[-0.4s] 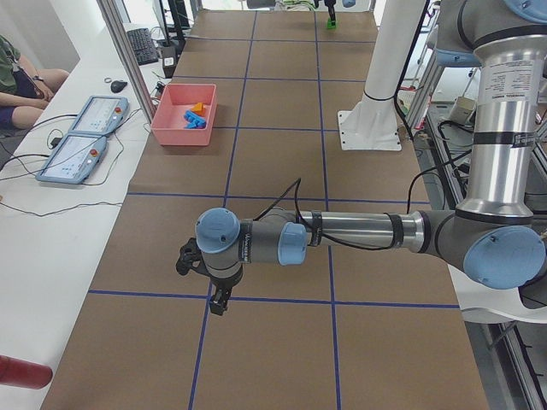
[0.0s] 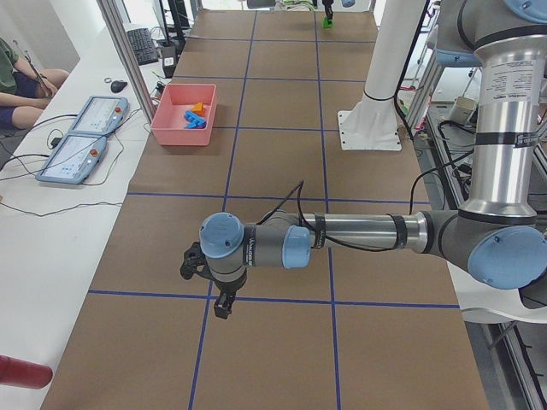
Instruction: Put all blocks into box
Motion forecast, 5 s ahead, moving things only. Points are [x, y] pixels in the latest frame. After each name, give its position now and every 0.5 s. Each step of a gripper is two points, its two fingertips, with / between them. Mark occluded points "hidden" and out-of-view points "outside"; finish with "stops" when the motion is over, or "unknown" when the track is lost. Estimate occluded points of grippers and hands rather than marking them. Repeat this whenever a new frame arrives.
green block: [327, 22] [305, 19] [282, 16] [257, 22] [230, 39] [202, 57] [188, 73] [185, 89] [183, 105] stops
robot's left gripper: [228, 311]/[240, 280] [234, 315]/[244, 283] [233, 303]/[241, 271] [233, 299]/[242, 268] [233, 298]/[242, 267] [234, 297]/[242, 266] stops
robot's right gripper: [329, 23]/[328, 21] [316, 21]/[314, 18] [292, 17]/[290, 14] [257, 22]/[256, 19] [228, 43]/[227, 40] [203, 61]/[203, 58] [188, 76]/[188, 72] [187, 87]/[189, 83] [183, 83]/[187, 73] [186, 53]/[190, 43] [213, 30]/[214, 22]

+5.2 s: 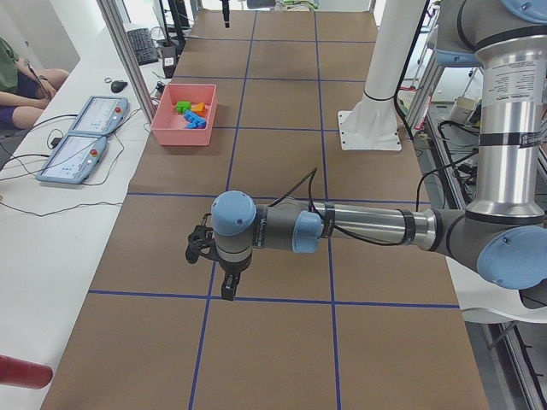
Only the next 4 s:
robot's right gripper: [229, 27]/[228, 18] [261, 18]/[261, 10] [282, 8]/[281, 0] [285, 6]/outside stops

